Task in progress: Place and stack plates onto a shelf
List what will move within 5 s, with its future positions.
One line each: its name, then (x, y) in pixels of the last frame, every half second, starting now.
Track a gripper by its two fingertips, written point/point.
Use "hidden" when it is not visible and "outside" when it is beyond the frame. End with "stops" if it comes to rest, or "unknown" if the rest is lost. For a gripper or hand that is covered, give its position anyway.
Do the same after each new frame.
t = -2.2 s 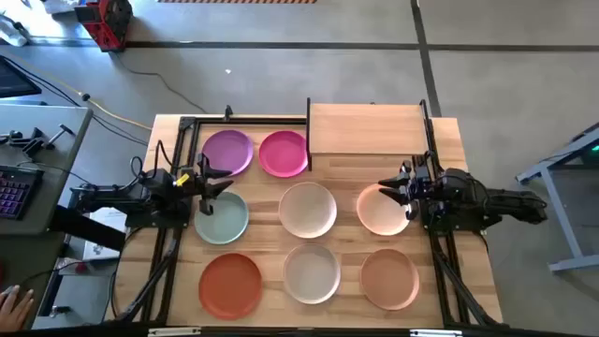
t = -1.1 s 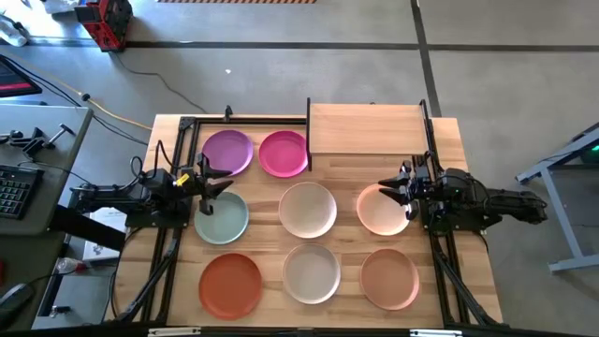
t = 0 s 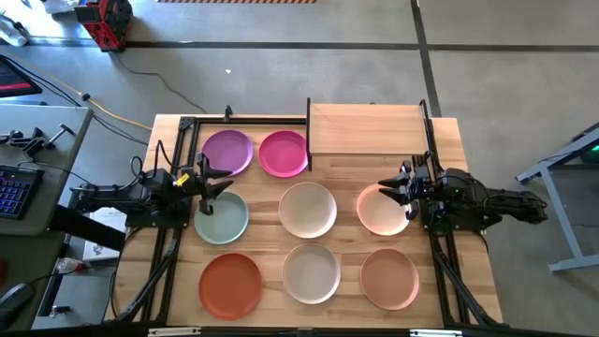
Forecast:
robot's left gripper: (232, 174)/(233, 181) (232, 174)/(233, 181) (232, 168)/(233, 174) (231, 167)/(233, 173) (232, 168)/(233, 174) (232, 168)/(233, 173) (232, 169)/(234, 174) (232, 168)/(233, 173) (229, 163)/(230, 168) (218, 148)/(219, 153) (225, 152)/(228, 157)
robot's right gripper: (379, 190)/(378, 184) (379, 190)/(378, 184) (379, 190)/(378, 184) (379, 190)/(378, 184) (379, 190)/(378, 184) (379, 190)/(378, 184) (379, 185)/(379, 180) (379, 178)/(380, 172) (395, 168)/(395, 162) (376, 166)/(377, 161) (352, 181)/(354, 178)

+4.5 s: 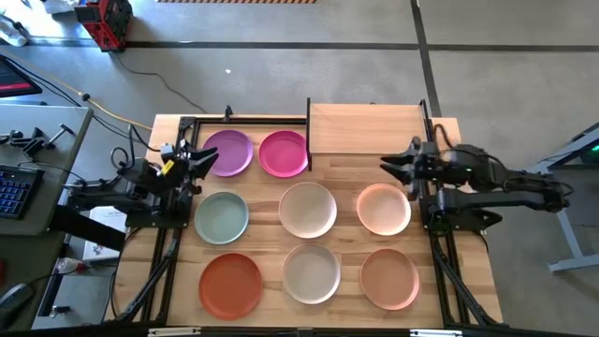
robot's left gripper: (218, 148)/(219, 153) (225, 152)/(228, 157) (228, 160)/(231, 165) (236, 162)/(238, 167) (245, 163)/(248, 168) stops
robot's right gripper: (376, 166)/(377, 161) (352, 181)/(354, 178) (345, 201)/(348, 197) (354, 221)/(357, 217) (358, 222)/(361, 218) (360, 225)/(364, 220) (362, 226)/(366, 222) (364, 227)/(367, 223) (365, 225)/(366, 224) (367, 226)/(367, 226) (368, 229)/(368, 229)

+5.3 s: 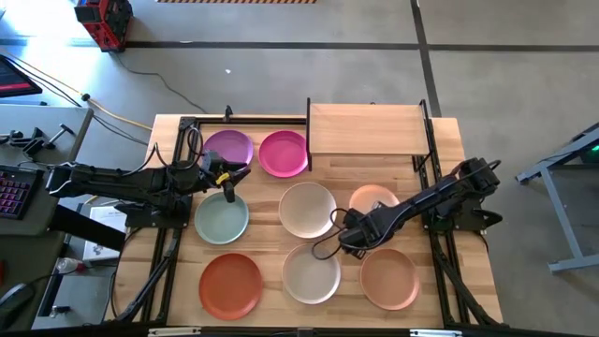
light peach plate: (375, 211) (373, 211) (371, 203) (370, 192) (369, 177) (374, 148) (393, 127) stops
robot's right gripper: (363, 229)/(363, 229) (364, 227)/(364, 227) (367, 227)/(367, 227) (369, 218)/(369, 218) (363, 197)/(363, 197) (371, 165)/(371, 165) (383, 148)/(383, 148) stops

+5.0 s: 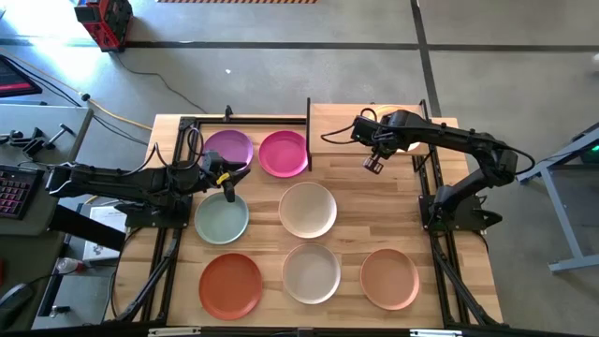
robot's left gripper: (247, 165)/(250, 170) (247, 165)/(250, 170) (247, 165)/(250, 170) (241, 162)/(244, 167) (249, 192)/(252, 196) (248, 215)/(252, 219) (246, 222)/(251, 226) (244, 224)/(249, 228) (243, 224)/(248, 228) (245, 228)/(245, 229) (243, 234)/(244, 234)
robot's right gripper: (382, 148)/(382, 148) (383, 150)/(383, 149) (380, 148)/(384, 143) (371, 148)/(375, 143) (364, 164)/(368, 159) (361, 178)/(364, 172) stops

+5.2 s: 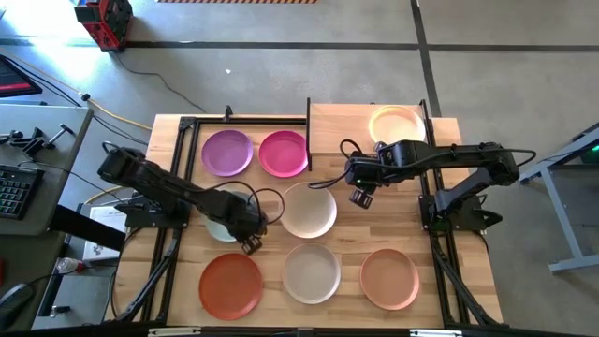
teal plate: (231, 216) (241, 212) (254, 201) (267, 184) (279, 172) (288, 164) (298, 153) (302, 151) (299, 153) (300, 154) (305, 156)
robot's left gripper: (248, 237)/(248, 237) (249, 231)/(249, 232) (253, 228)/(253, 229) (258, 210)/(258, 210) (263, 192)/(262, 192) (272, 182)/(272, 182) (281, 176)/(281, 176) (286, 175)/(286, 175) (288, 175)/(288, 176) (290, 176)/(289, 178) (290, 175)/(289, 182)
robot's right gripper: (359, 180)/(362, 174) (359, 183)/(362, 177) (348, 182)/(352, 176) (340, 173)/(346, 165) (326, 154)/(332, 147) (318, 150)/(325, 142) (323, 148)/(330, 140) (324, 147)/(329, 141) (327, 143)/(327, 143) stops

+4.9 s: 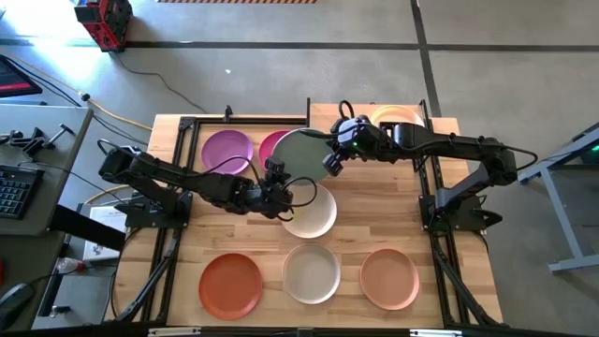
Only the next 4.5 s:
teal plate: (303, 156) (315, 151) (334, 131) (358, 126) (378, 114) (385, 113) (386, 110) (382, 101) (379, 110) (367, 118)
robot's left gripper: (290, 174)/(289, 181) (290, 179)/(289, 185) (289, 179)/(289, 186) (289, 179)/(289, 186) (289, 179)/(289, 186) (289, 179)/(289, 186) (286, 179)/(286, 187) (286, 179)/(286, 187) (286, 179)/(286, 187) (282, 161)/(283, 168)
robot's right gripper: (329, 143)/(329, 143) (339, 134)/(339, 134) (361, 115)/(361, 115) (383, 111)/(383, 111) (407, 110)/(407, 110) (412, 109)/(412, 109) (413, 108)/(413, 108) (414, 101)/(414, 101) (408, 106)/(408, 106) (393, 111)/(393, 111)

